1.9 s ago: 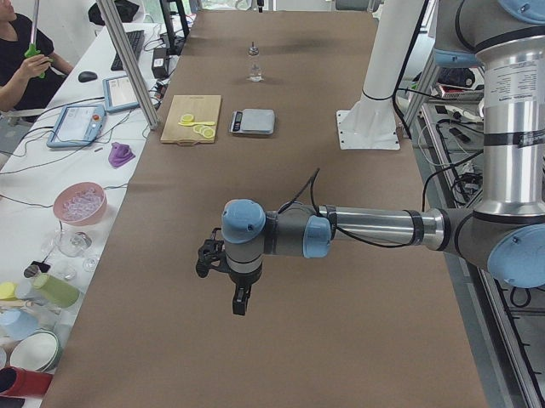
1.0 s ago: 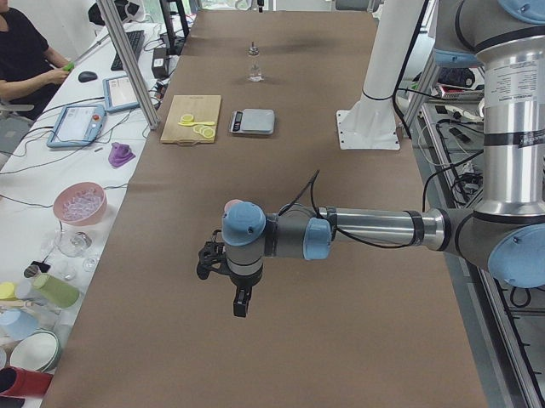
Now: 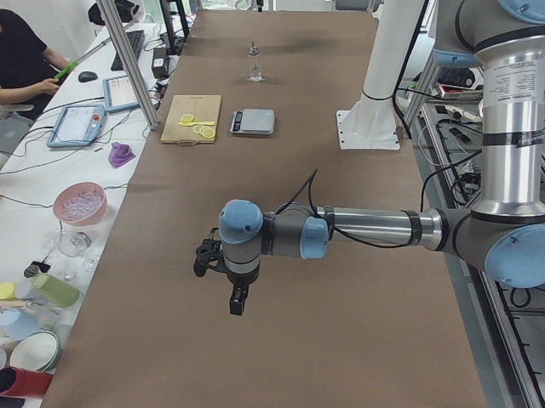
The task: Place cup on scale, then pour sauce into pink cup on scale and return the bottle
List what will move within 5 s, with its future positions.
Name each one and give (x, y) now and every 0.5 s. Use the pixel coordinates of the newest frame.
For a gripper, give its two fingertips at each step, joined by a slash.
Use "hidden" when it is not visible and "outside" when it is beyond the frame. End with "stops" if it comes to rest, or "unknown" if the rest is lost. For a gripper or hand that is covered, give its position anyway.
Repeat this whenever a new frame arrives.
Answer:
pink cup: hidden hidden hidden (237, 213) (237, 213) (237, 213) (236, 213) (236, 213) (238, 210) (237, 185) (237, 141)
robot's left gripper: (239, 309)/(248, 278) (226, 295)/(237, 265) (222, 273)/(231, 244) (223, 235)/(226, 209) (229, 228)/(229, 206) (231, 224)/(231, 204) (234, 223)/(234, 205) (236, 224)/(236, 210) (238, 218)/(238, 217) (238, 195)/(238, 195) (235, 145)/(235, 145)

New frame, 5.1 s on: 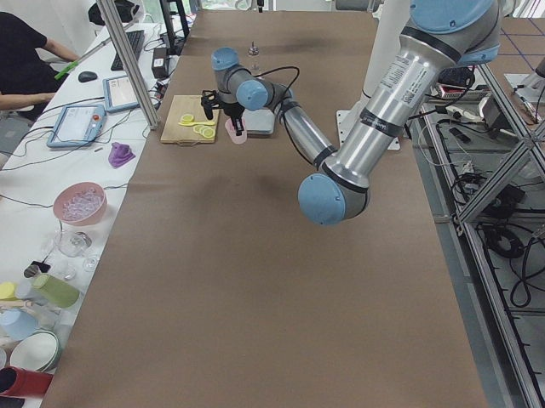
pink cup: (237, 130) (242, 120) (247, 111) (251, 109) (254, 110) stops
robot's left gripper: (238, 137)/(238, 137) (250, 118)/(250, 118) (251, 111)/(251, 111) (256, 112)/(256, 112) (259, 113)/(258, 112) (261, 117)/(255, 106) (263, 115)/(256, 101) (263, 118)/(256, 103) (259, 117)/(251, 102) (257, 120)/(249, 105) (258, 123)/(250, 108)
robot's right gripper: (262, 14)/(264, 9) (262, 14)/(264, 9) (262, 14)/(264, 9) (262, 14)/(264, 9) (262, 14)/(264, 9) (262, 14)/(264, 9) (261, 13)/(262, 8) (259, 6)/(258, 3) (258, 3)/(252, 0) (258, 7)/(253, 2) (266, 23)/(261, 17)

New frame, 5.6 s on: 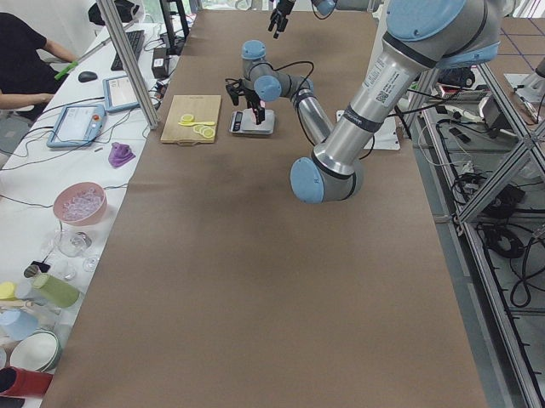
robot's right gripper: (275, 40)/(270, 33) (277, 53)/(273, 45) (274, 61)/(270, 53) (269, 66)/(265, 57) (265, 70)/(261, 61) (263, 72)/(259, 63) (260, 72)/(256, 63) (257, 73)/(253, 63) (254, 73)/(251, 63) (251, 72)/(249, 65) (250, 71)/(247, 64)

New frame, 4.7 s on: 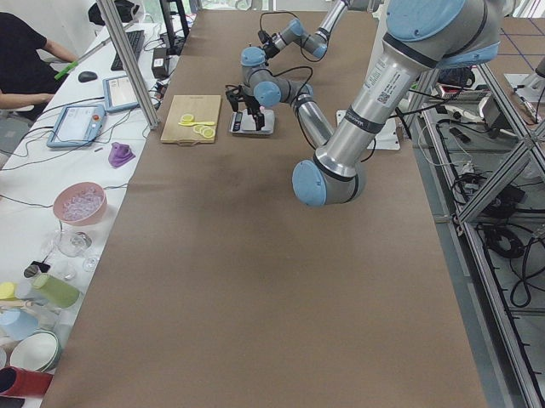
clear sauce bottle with metal spout: (253, 65) (250, 63) (244, 62) (238, 63) (232, 61) (232, 63) (233, 64) (238, 69) (244, 74) stops
robot's left gripper: (258, 130)/(250, 116) (258, 130)/(251, 116) (258, 131)/(250, 116) (258, 131)/(251, 116) (252, 130)/(246, 114) (228, 148)/(228, 131) (202, 179)/(209, 161) (196, 196)/(202, 177) (195, 203)/(201, 184) (186, 221)/(196, 201) (184, 228)/(194, 208)
robot's right gripper: (251, 72)/(248, 65) (248, 70)/(245, 63) (243, 69)/(240, 62) (235, 71)/(232, 63) (229, 70)/(226, 59) (225, 68)/(221, 56) (228, 73)/(224, 61) (236, 80)/(232, 67) (241, 80)/(237, 67) (242, 80)/(239, 68) (244, 81)/(241, 70)

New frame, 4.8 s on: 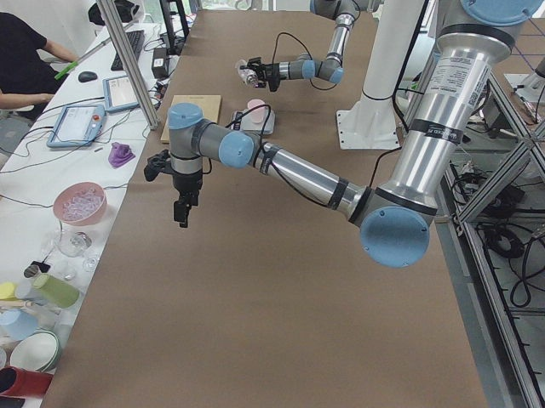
clear sauce bottle with metal spout: (248, 75) (248, 75) (249, 76) (248, 75) (247, 74) (246, 74) (245, 75) (244, 74) (238, 64) (234, 54) (230, 43)
robot's left gripper: (184, 226)/(194, 206) (184, 230)/(194, 210) (184, 233)/(194, 212) (185, 233)/(194, 212) (185, 232)/(194, 212) (185, 232)/(194, 211) (184, 230)/(194, 210) (184, 227)/(194, 207) (186, 239)/(199, 217) (205, 268)/(219, 242) (216, 272)/(227, 244)
robot's right gripper: (243, 81)/(240, 69) (245, 83)/(243, 72) (245, 82)/(242, 71) (243, 80)/(241, 69) (243, 79)/(240, 69) (243, 79)/(240, 68) (243, 82)/(240, 70) (241, 83)/(238, 70) (234, 74)/(231, 61) (226, 60)/(224, 49) (224, 49)/(223, 41)

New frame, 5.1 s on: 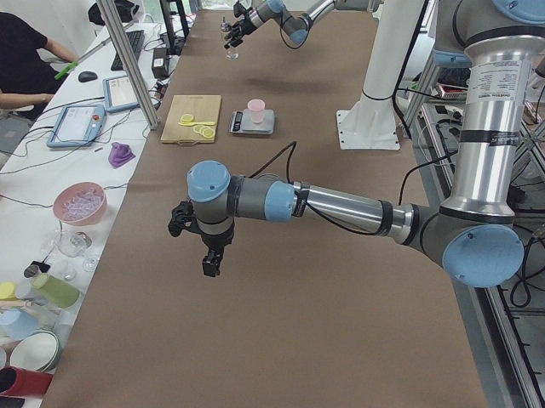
clear sauce bottle with metal spout: (229, 41) (234, 42) (238, 43) (240, 44) (240, 45) stops
robot's right gripper: (226, 48)/(225, 41) (232, 46)/(233, 41) (235, 50)/(236, 44) (236, 52)/(237, 46) (236, 53)/(238, 47) stops

